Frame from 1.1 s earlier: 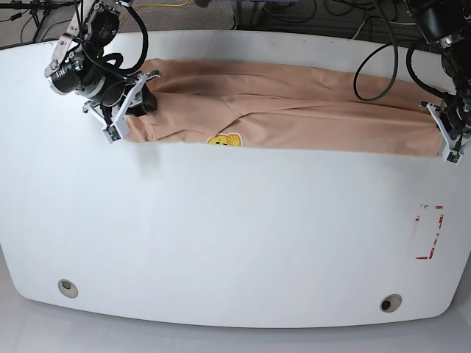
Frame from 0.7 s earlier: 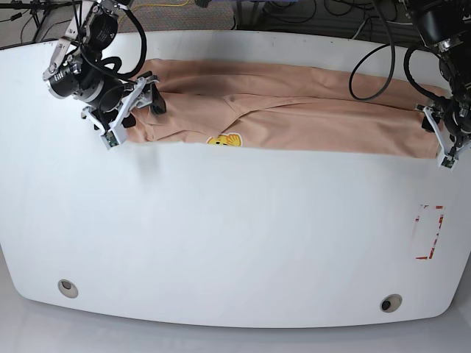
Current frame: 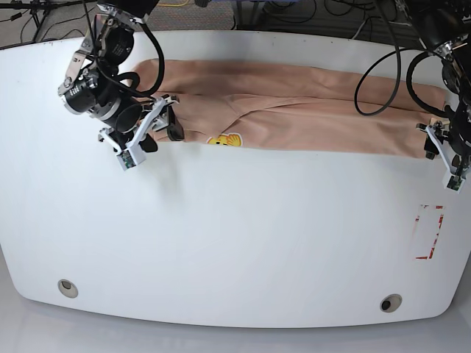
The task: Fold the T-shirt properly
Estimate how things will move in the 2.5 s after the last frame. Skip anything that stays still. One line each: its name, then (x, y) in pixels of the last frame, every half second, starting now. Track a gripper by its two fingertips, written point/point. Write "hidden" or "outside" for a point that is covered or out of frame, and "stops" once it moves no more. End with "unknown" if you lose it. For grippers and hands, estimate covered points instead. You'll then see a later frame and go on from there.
peach T-shirt with yellow print: (285, 109) (284, 109) (275, 115) (254, 134) stops
robot's left gripper: (450, 167)/(429, 159) (426, 135)/(413, 131) (422, 128)/(410, 125) (389, 150)/(377, 146) (386, 156)/(374, 152) (401, 168)/(388, 164)
robot's right gripper: (180, 138)/(158, 147) (184, 114)/(175, 118) (174, 120)/(166, 123) (141, 140)/(134, 143) (135, 141)/(127, 144) (133, 159)/(124, 163)

